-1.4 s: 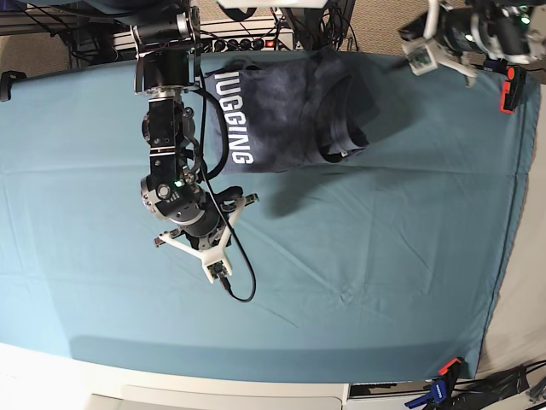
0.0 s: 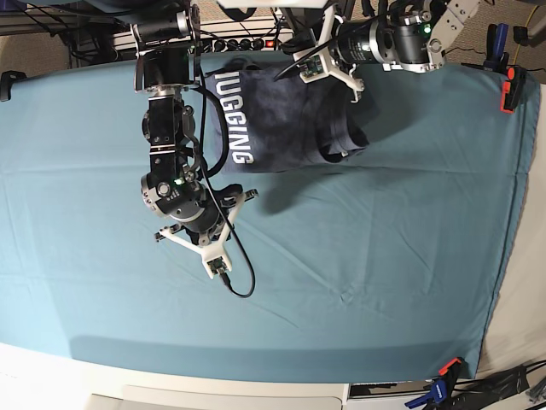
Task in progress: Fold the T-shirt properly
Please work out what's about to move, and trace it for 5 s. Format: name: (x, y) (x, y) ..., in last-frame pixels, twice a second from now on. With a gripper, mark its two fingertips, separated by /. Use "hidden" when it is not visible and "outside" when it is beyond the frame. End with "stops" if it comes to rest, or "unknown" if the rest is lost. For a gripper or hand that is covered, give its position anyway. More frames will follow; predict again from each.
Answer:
navy T-shirt with white lettering: (286, 116) (286, 116) (286, 116) (286, 116) (286, 120) (285, 128) (284, 137) (311, 151) (330, 150) (334, 149) (334, 149)
robot's left gripper: (287, 53)/(286, 51) (291, 55)/(290, 54) (296, 59)/(296, 58) (320, 64)/(320, 63) (316, 64)/(315, 62) (313, 94)/(312, 93) (326, 145)/(325, 144) (341, 202)/(341, 201) (347, 208)/(347, 207) (395, 240)/(394, 240) (493, 204)/(492, 203)
robot's right gripper: (228, 226)/(228, 226) (237, 206)/(237, 206) (238, 193)/(237, 193) (244, 178)/(244, 178) (244, 178)/(244, 178) (227, 171)/(227, 171) (237, 146)/(236, 146) (264, 119)/(264, 120) (301, 100)/(300, 100) (254, 129)/(253, 129) (117, 108)/(117, 108)

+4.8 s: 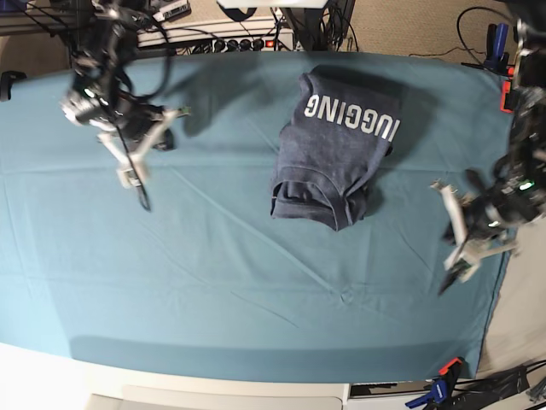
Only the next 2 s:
robot's left gripper: (450, 241)/(449, 240) (501, 89)/(500, 89) outside outside outside
robot's right gripper: (173, 137)/(173, 137) (48, 27)/(48, 27) outside outside outside

